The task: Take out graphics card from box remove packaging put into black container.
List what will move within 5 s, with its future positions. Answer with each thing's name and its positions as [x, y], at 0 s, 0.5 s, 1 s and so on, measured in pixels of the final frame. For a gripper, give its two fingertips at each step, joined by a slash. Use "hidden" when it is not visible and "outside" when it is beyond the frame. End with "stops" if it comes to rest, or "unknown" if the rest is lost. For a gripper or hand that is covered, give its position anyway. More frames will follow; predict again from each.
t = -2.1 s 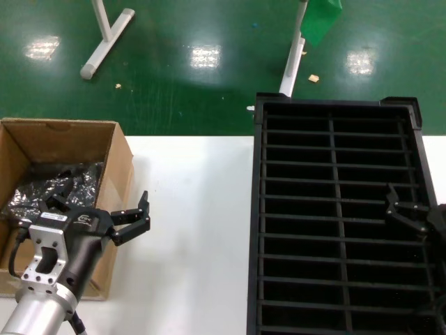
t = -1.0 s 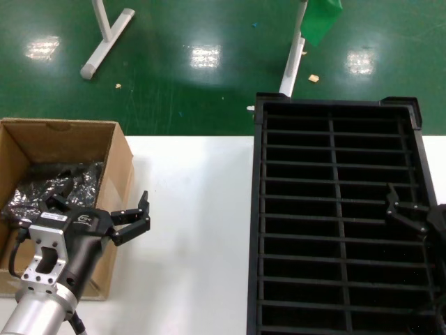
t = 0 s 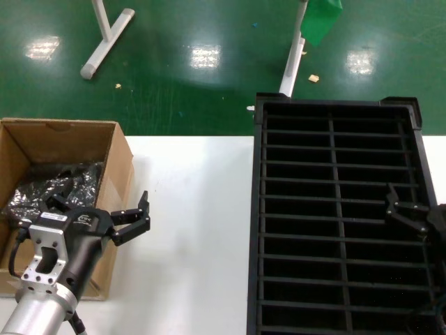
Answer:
robot's left gripper: [70, 184]/[141, 194] [69, 183]/[140, 194] [44, 168]/[121, 185] outside/[77, 172] [4, 136]/[65, 186] [33, 152]/[74, 212] [36, 167]/[56, 232] [72, 150]/[81, 215] [73, 159]/[75, 225] [73, 171]/[68, 235] [67, 165]/[60, 226]

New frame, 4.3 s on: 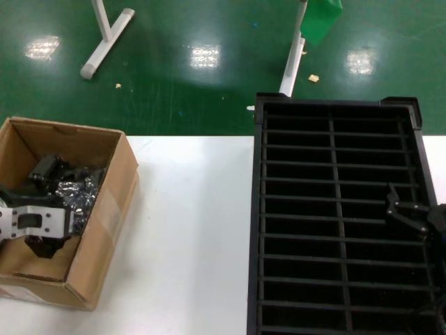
graphics card: [58, 197] [58, 197] [58, 197] [58, 197] [58, 197] [58, 197] [58, 196] [58, 195] [57, 192] [54, 188] [50, 177]
grey anti-static bag: [59, 196] [59, 196] [59, 196] [59, 196] [59, 196] [59, 196] [60, 195] [60, 194] [59, 191] [56, 186] [54, 174]
robot's left gripper: [71, 169]/[68, 233] [72, 172]/[66, 234] [64, 161]/[58, 221] [71, 165]/[64, 224] [65, 160]/[57, 218] [69, 164]/[61, 218] [67, 169]/[60, 214] [68, 182]/[64, 205] [64, 192]/[63, 200] [46, 184]/[46, 188] [27, 167]/[27, 171]

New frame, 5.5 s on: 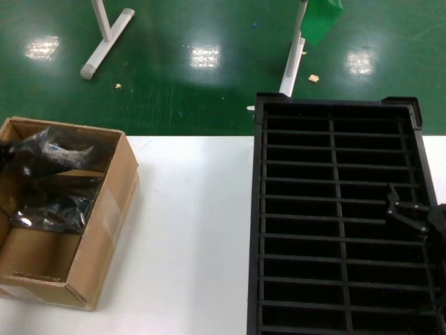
graphics card: [49, 160] [59, 134] [82, 112] [127, 117] [181, 140] [195, 183] [201, 209] [220, 209] [239, 221] [235, 224] [228, 231]
grey anti-static bag: [54, 155] [66, 129] [90, 107] [136, 114] [192, 140] [207, 185] [212, 211] [230, 211] [248, 223] [244, 227] [237, 233]
robot's left gripper: [14, 142]/[15, 146] [34, 105]/[35, 110] [51, 74]/[52, 79] [111, 79]/[112, 84] [173, 109]/[172, 114] [187, 156]/[186, 161] [190, 183]/[189, 188] [208, 184]/[207, 188] [227, 193]/[226, 198] [221, 204]/[220, 209] [203, 212]/[202, 217]
robot's right gripper: [394, 189]/outside [394, 189]/outside [394, 189]/outside [395, 189]/outside [378, 211]/outside [352, 305]/[387, 257] [336, 312]/[352, 282] [319, 302]/[324, 292] [302, 297]/[306, 291] [290, 292]/[293, 286] [290, 288]/[293, 282]

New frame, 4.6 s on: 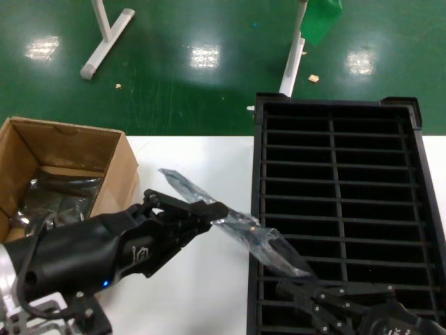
graphics card: [233, 225] [227, 233] [225, 237] [228, 237] [228, 234] [234, 232] [241, 234] [246, 237] [254, 239] [266, 244] [275, 245]
grey anti-static bag: [242, 228] [236, 235] [234, 239] [237, 239] [237, 236] [242, 236] [250, 238] [256, 241] [264, 244] [277, 248] [284, 248]
robot's left gripper: [219, 207]/[218, 212] [202, 214]/[202, 218] [215, 215]/[214, 220] [215, 216]/[214, 221] [216, 214]/[215, 219] [226, 213]/[226, 218] [231, 218]/[230, 222] [241, 216]/[240, 221] [250, 219]/[249, 224] [263, 225]/[262, 229] [273, 225]/[273, 230]
robot's right gripper: [289, 291]/[292, 285] [292, 286]/[295, 280] [300, 278]/[303, 272] [309, 268]/[312, 263] [301, 263]/[304, 258] [295, 272]/[298, 267] [297, 265]/[300, 260] [297, 264]/[300, 259] [301, 263]/[307, 255] [302, 269]/[316, 249] [303, 268]/[316, 249]

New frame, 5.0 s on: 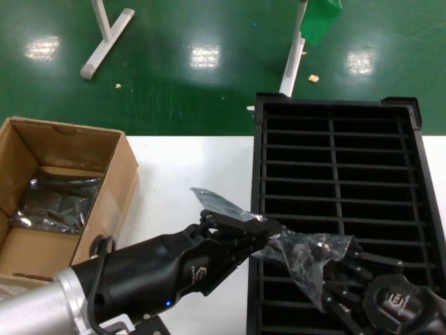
graphics card: [275, 245] [276, 248] [263, 247] [254, 245] [280, 251] [305, 257] [345, 256] [387, 254] [397, 265] [402, 261] [403, 257]
grey anti-static bag: [284, 248] [285, 248] [269, 248] [235, 232] [214, 234] [193, 235] [192, 237] [203, 236] [205, 231] [203, 233] [202, 237]
robot's left gripper: [273, 225]/[273, 230] [278, 224]/[277, 229] [258, 229]/[257, 233] [224, 222]/[223, 226] [178, 218]/[178, 223] [145, 226]/[145, 230] [143, 233]/[144, 238] [159, 227]/[159, 231] [158, 219]/[159, 223] [153, 223]/[153, 228] [154, 227]/[154, 231]
robot's right gripper: [303, 268]/[316, 249] [304, 263]/[311, 253] [307, 260]/[313, 251] [314, 255]/[320, 246] [331, 250]/[337, 240] [359, 255]/[364, 246] [402, 236]/[408, 226] [429, 252]/[433, 241] [425, 265]/[425, 255] [433, 244]/[433, 234] [437, 236]/[437, 226]

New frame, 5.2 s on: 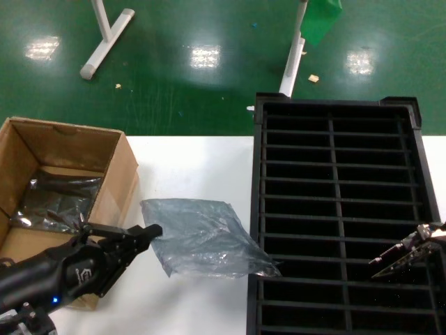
graphics card: [403, 257] [405, 263] [407, 269] [405, 272] [400, 272] [391, 271] [385, 269] [385, 267] [385, 265] [382, 271] [385, 272]
grey anti-static bag: [202, 239] [204, 246] [205, 253] [200, 259] [193, 263] [191, 264] [191, 265] [190, 268] [187, 267] [188, 267] [184, 264]
robot's left gripper: [153, 230]/[153, 234] [152, 237]/[153, 241] [154, 241]/[155, 245] [150, 248]/[151, 252] [142, 251]/[142, 256] [141, 253]/[142, 257] [138, 255]/[139, 259] [140, 257]/[141, 261] [137, 258]/[138, 262] [139, 257]/[139, 262] [135, 256]/[135, 260]
robot's right gripper: [437, 236]/[437, 226] [437, 239]/[438, 229] outside outside [435, 265]/[436, 255] [427, 273]/[428, 263] [419, 258]/[419, 249] [417, 251]/[417, 242] [411, 246]/[411, 235] [412, 252]/[413, 222] [412, 256]/[418, 199]

